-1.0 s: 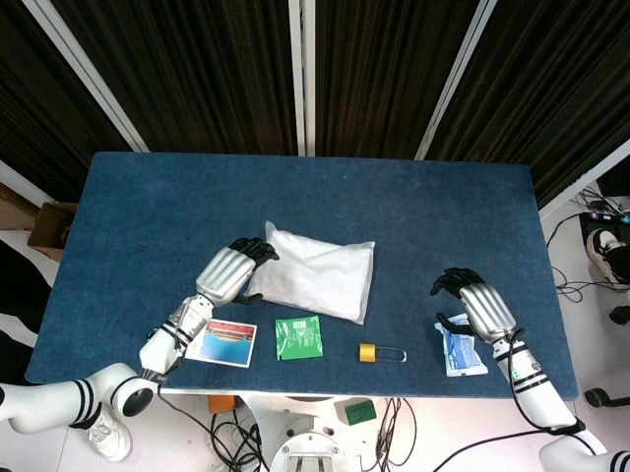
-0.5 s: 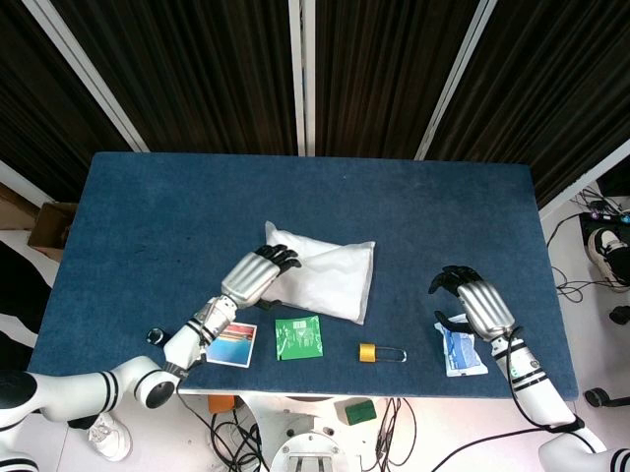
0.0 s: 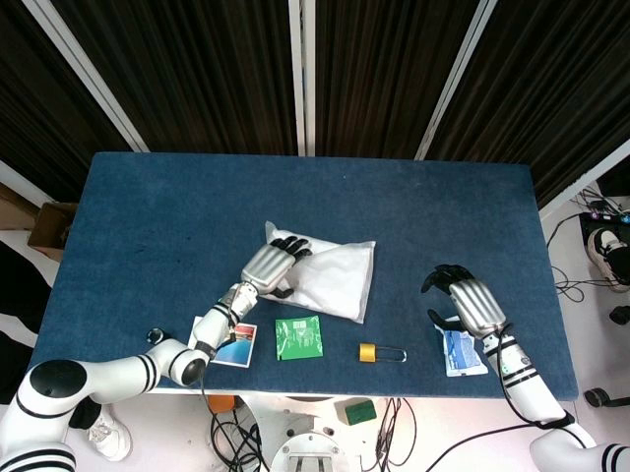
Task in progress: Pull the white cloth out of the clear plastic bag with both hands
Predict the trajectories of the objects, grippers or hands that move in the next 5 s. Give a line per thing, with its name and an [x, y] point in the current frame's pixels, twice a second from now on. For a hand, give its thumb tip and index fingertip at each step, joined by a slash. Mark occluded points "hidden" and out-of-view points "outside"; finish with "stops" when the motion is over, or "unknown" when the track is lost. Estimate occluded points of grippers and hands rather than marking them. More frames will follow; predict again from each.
left robot hand: [292, 291]/[311, 254] [298, 280]/[305, 262] [302, 282]/[307, 264] [302, 281]/[307, 263] [303, 281]/[308, 263] [305, 282]/[309, 263] [304, 283]/[308, 264] [289, 283]/[297, 263] [257, 281]/[272, 252] [245, 280]/[259, 253] [251, 264]/[263, 240]
right robot hand: [429, 311]/[422, 291] [412, 306]/[406, 290] [385, 302]/[382, 291] [377, 301]/[372, 290] [370, 303]/[362, 289] [364, 303]/[355, 291] [359, 305]/[349, 296] [368, 305]/[362, 295] [378, 305]/[372, 294] stops

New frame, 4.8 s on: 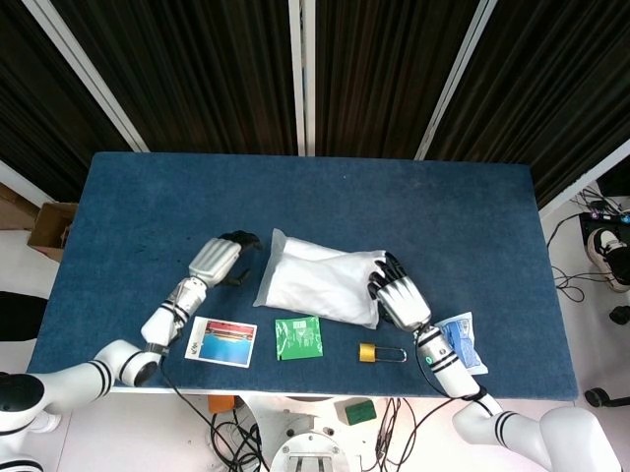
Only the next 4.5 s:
clear plastic bag: [319, 280] [318, 281] [317, 282] [316, 283] [312, 283] [297, 273] [260, 268] [250, 264] [242, 260] [242, 260]
white folded cloth: [324, 282] [323, 283] [322, 283] [321, 284] [321, 285] [326, 277] [351, 276] [374, 281] [393, 284] [393, 284]
left robot hand: [248, 270]/[262, 248] [255, 255]/[264, 228] [266, 252]/[276, 230] [275, 250]/[284, 233] [272, 251]/[276, 238] [244, 246]/[249, 233] [210, 245]/[214, 232] [199, 246]/[202, 223] [177, 249]/[178, 216] [127, 257]/[124, 215]
right robot hand: [378, 305]/[371, 295] [377, 306]/[369, 297] [375, 307]/[366, 298] [373, 308]/[365, 298] [377, 307]/[369, 297] [386, 304]/[378, 291] [416, 297]/[408, 284] [443, 296]/[436, 274] [479, 299]/[477, 263] [538, 312]/[550, 249]

